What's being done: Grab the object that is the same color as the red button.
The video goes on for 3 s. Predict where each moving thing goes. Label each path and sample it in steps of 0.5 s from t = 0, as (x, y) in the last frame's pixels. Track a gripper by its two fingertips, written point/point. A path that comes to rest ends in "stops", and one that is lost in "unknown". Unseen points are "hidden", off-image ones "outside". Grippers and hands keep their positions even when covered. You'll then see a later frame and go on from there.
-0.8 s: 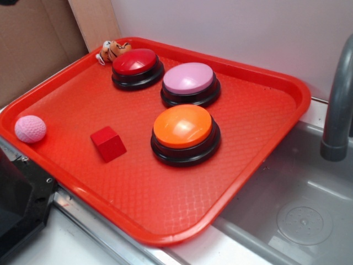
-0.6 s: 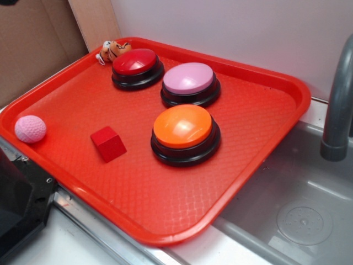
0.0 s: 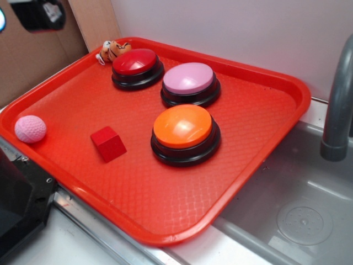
red cube: (109, 144) (109, 144) (109, 144) (116, 140) (112, 142) (103, 97) (98, 35)
robot's right gripper: (11, 41)/(56, 40) (60, 106)/(111, 88) (91, 147)/(134, 126) (104, 165)/(144, 147) (104, 167)/(135, 152) (95, 122)/(128, 115) (101, 55)/(130, 54)

